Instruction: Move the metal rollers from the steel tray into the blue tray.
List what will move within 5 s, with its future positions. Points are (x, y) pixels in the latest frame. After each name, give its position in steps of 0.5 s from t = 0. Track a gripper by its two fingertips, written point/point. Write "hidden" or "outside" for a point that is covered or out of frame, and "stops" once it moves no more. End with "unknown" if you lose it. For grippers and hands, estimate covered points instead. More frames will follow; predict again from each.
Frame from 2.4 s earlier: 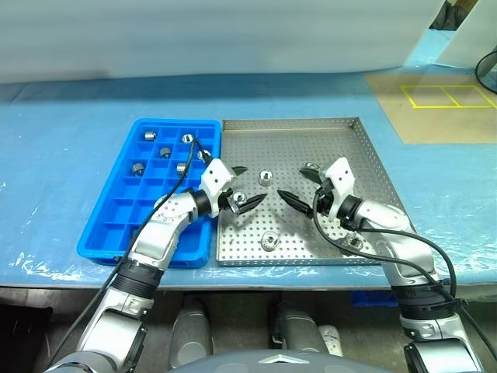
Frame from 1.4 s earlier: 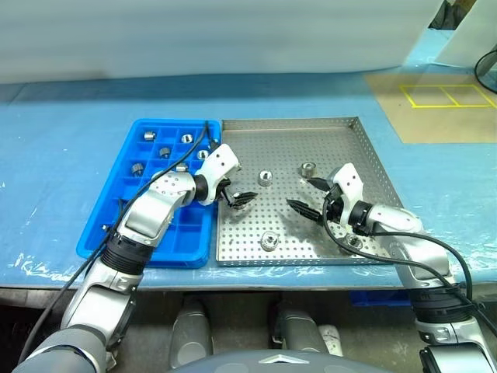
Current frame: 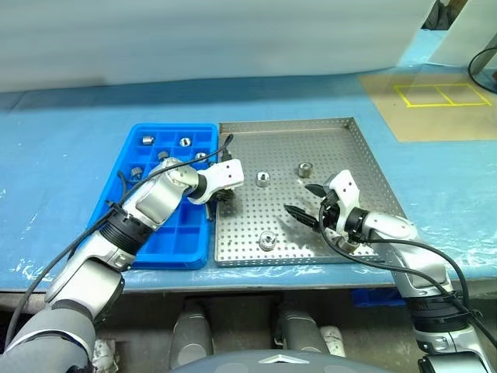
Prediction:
small metal roller: (226, 194) hidden (225, 192) (227, 191) (224, 191) (223, 190) (220, 191) (222, 188) (229, 180) (235, 161) (201, 162)
left gripper: (229, 190)/(235, 196) (246, 187)/(253, 204) (245, 162)/(255, 178) (228, 167)/(238, 183) (225, 179)/(230, 196) (226, 179)/(226, 196) (226, 183)/(224, 203) (229, 184)/(229, 199) (238, 177)/(241, 188) (241, 158)/(248, 165) (203, 155)/(214, 157)
right gripper: (304, 186)/(283, 205) (302, 186)/(281, 207) (299, 187)/(279, 208) (297, 189)/(277, 210) (296, 189)/(277, 210) (294, 194)/(274, 214) (292, 196)/(271, 217) (290, 199)/(269, 219) (287, 200)/(268, 221) (283, 194)/(264, 215) (273, 181)/(256, 203)

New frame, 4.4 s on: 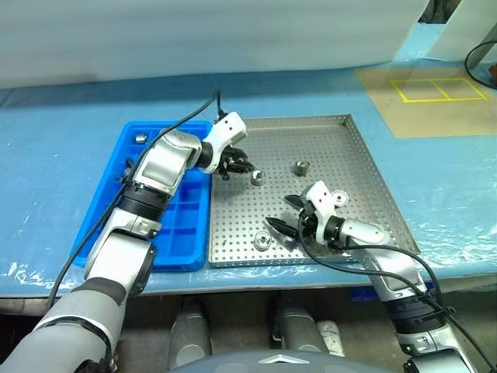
small metal roller: (241, 162) (210, 157) (164, 181) (139, 198) hidden hidden (119, 209) (118, 209) (118, 209) (116, 211) (114, 212)
small metal roller: (258, 178) (262, 178) (271, 180) (277, 181) (280, 182) (276, 180) (269, 179) (265, 177) (264, 176) (264, 170) (263, 163)
large metal roller: (262, 241) (265, 242) (273, 243) (278, 244) (280, 244) (277, 243) (271, 241) (267, 241) stops
small metal roller: (301, 168) (306, 169) (318, 172) (326, 174) (329, 174) (324, 173) (314, 170) (310, 169) (309, 169) (307, 168) (305, 168)
large metal roller: (342, 242) (346, 243) (352, 250) (357, 255) (358, 256) (356, 254) (351, 248) (348, 246) (347, 245) stops
left gripper: (248, 160)/(255, 169) (213, 151)/(224, 152) (163, 174)/(175, 174) (134, 190)/(148, 190) (137, 178)/(166, 180) (172, 156)/(208, 163) (230, 149)/(256, 164) (256, 152)/(277, 171) (260, 162)/(277, 181) (262, 159)/(277, 174) (263, 156)/(277, 166)
right gripper: (284, 197)/(265, 218) (276, 183)/(259, 204) (262, 174)/(246, 197) (252, 171)/(239, 195) (254, 171)/(241, 195) (267, 169)/(252, 192) (288, 172)/(270, 192) (298, 174)/(278, 193) (301, 176)/(280, 195) stops

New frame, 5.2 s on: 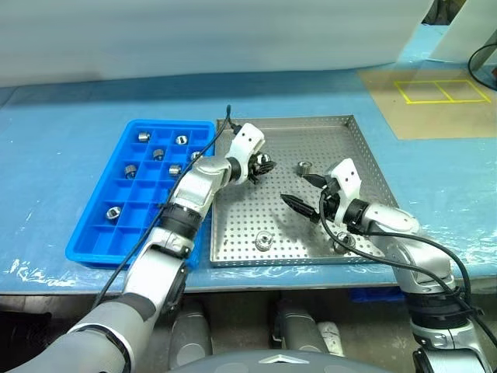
small metal roller: (113, 213) (116, 211) (127, 204) hidden hidden (122, 207) (119, 209) stops
small metal roller: (263, 160) (199, 158) (161, 177) (150, 181) hidden hidden (152, 188) stops
large metal roller: (263, 241) (266, 241) (274, 242) (276, 243) (274, 242) (271, 241) (267, 241) (263, 241) (264, 239) (268, 232) (256, 204)
small metal roller: (304, 168) (307, 169) (320, 173) (323, 173) (319, 172) (314, 171) (309, 169) stops
large metal roller: (344, 242) (346, 244) (353, 251) (356, 253) (354, 250) (352, 247) (348, 245) hidden hidden hidden (345, 243)
left gripper: (264, 155)/(276, 163) (195, 153)/(209, 154) (157, 173)/(170, 173) (147, 172)/(162, 171) (192, 169)/(208, 181) (237, 167)/(255, 190) (271, 183)/(280, 215) (280, 211)/(280, 244) (272, 225)/(266, 253) (273, 226)/(272, 245) (259, 200)/(262, 214)
right gripper: (302, 176)/(280, 194) (281, 175)/(263, 196) (268, 177)/(252, 199) (266, 180)/(252, 203) (281, 186)/(266, 210) (295, 192)/(280, 216) (308, 204)/(294, 227) (315, 209)/(299, 233) (315, 208)/(298, 232) (313, 207)/(296, 230) (298, 202)/(284, 227)

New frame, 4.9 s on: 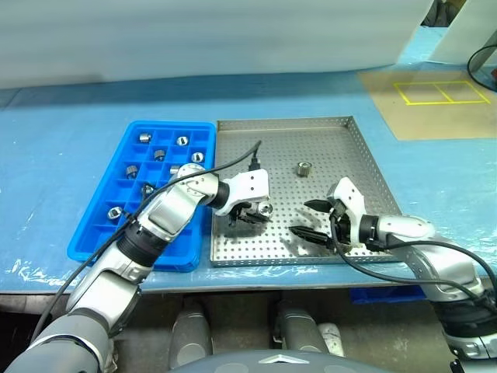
small metal roller: (115, 213) (123, 207) hidden (149, 193) (151, 192) (148, 193) (133, 201) (120, 209) (112, 214) stops
small metal roller: (148, 190) (157, 186) hidden (181, 176) (182, 176) (180, 177) (166, 181) (153, 187) (145, 191) stops
large metal roller: (264, 210) (222, 183) (163, 186) (143, 213) (150, 210) hidden hidden (126, 238) stops
large metal roller: hidden (349, 203) hidden hidden hidden hidden hidden (340, 200) (338, 199) stops
small metal roller: (304, 169) (313, 170) (325, 175) (341, 179) (342, 180) hidden (317, 171) (309, 169) (301, 167) stops
large metal roller: (344, 242) (351, 247) (359, 255) (367, 264) (368, 265) (366, 263) (358, 253) (349, 245) (342, 241) stops
left gripper: (269, 205)/(269, 221) (222, 178)/(234, 186) (158, 183)/(173, 185) (139, 209)/(155, 211) (143, 203)/(165, 206) (148, 189)/(187, 193) (198, 172)/(229, 182) (243, 166)/(266, 184) (268, 170)/(286, 196) (275, 177)/(290, 207) (273, 179)/(287, 209)
right gripper: (304, 204)/(288, 228) (278, 197)/(268, 222) (263, 201)/(257, 227) (252, 195)/(247, 222) (250, 180)/(245, 209) (252, 160)/(244, 194) (287, 169)/(274, 198) (324, 182)/(304, 205) (351, 186)/(325, 201) (344, 186)/(319, 200) (336, 192)/(322, 204)

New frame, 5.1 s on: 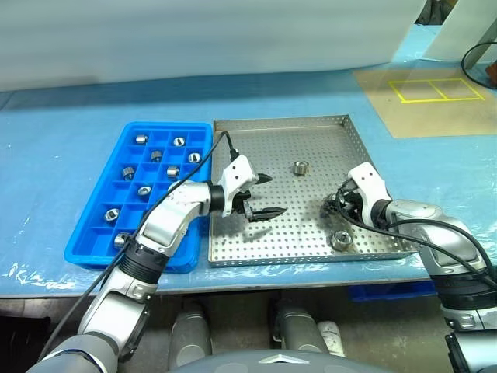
small metal roller: (112, 214) (110, 215) (124, 207) (135, 200) (142, 196) (144, 195) (146, 194) (146, 194) (144, 195) (136, 198) (120, 207)
small metal roller: (144, 191) (143, 192) (158, 185) (168, 180) (175, 178) (177, 177) (179, 177) (179, 176) hidden hidden (149, 187)
large metal roller: (123, 239) hidden hidden (141, 225) hidden hidden hidden hidden hidden hidden (126, 235)
large metal roller: (335, 200) (312, 172) (262, 166) (221, 163) (198, 189) (192, 193) (187, 198) (185, 200) hidden hidden hidden
small metal roller: (301, 168) (299, 167) hidden hidden (333, 177) (335, 177) (336, 178) (337, 178) hidden hidden (304, 167)
large metal roller: (342, 241) (341, 240) (352, 247) hidden hidden hidden (373, 260) (373, 260) hidden hidden (344, 241)
left gripper: (273, 179)/(287, 209) (253, 183)/(269, 214) (222, 185)/(245, 210) (195, 196)/(225, 216) (180, 206)/(214, 219) (171, 208)/(206, 220) (163, 210)/(198, 221) (165, 204)/(200, 214) (180, 185)/(214, 197) (201, 164)/(231, 179) (239, 156)/(264, 175)
right gripper: (335, 194)/(324, 204) (312, 166)/(300, 176) (259, 162)/(250, 172) (215, 159)/(210, 170) (192, 184)/(188, 196) (187, 188)/(183, 200) (182, 193)/(178, 205) (189, 185)/(183, 199) (214, 161)/(202, 179) (255, 135)/(238, 154) (303, 135)/(284, 151)

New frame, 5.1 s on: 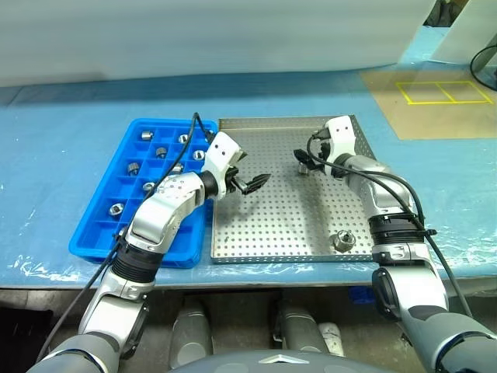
small metal roller: (116, 209) (116, 209) (116, 209) (127, 203) (135, 199) hidden (144, 194) (133, 200) (122, 207) (116, 212) (114, 214)
small metal roller: (149, 187) (149, 187) (148, 187) (155, 184) hidden (178, 176) hidden (158, 183) (154, 186) (148, 189) (146, 190)
small metal roller: (304, 167) (304, 168) (286, 161) (233, 149) (209, 165) hidden (217, 183) hidden hidden hidden hidden
large metal roller: (344, 241) (344, 240) (342, 240) hidden hidden hidden (362, 256) (356, 250) (349, 244) (343, 241) (341, 241)
left gripper: (247, 154)/(271, 174) (248, 160)/(273, 180) (233, 159)/(259, 179) (199, 171)/(230, 186) (179, 181)/(213, 194) (176, 180)/(211, 193) (193, 166)/(225, 180) (233, 165)/(259, 184) (258, 173)/(280, 197) (268, 180)/(287, 206) (266, 187)/(281, 217)
right gripper: (313, 135)/(294, 151) (306, 156)/(291, 168) (285, 156)/(276, 163) (230, 145)/(222, 154) (205, 161)/(201, 172) (210, 171)/(206, 188) (246, 160)/(233, 180) (297, 170)/(279, 188) (328, 198)/(309, 214) (346, 225)/(327, 239) (342, 234)/(332, 246)

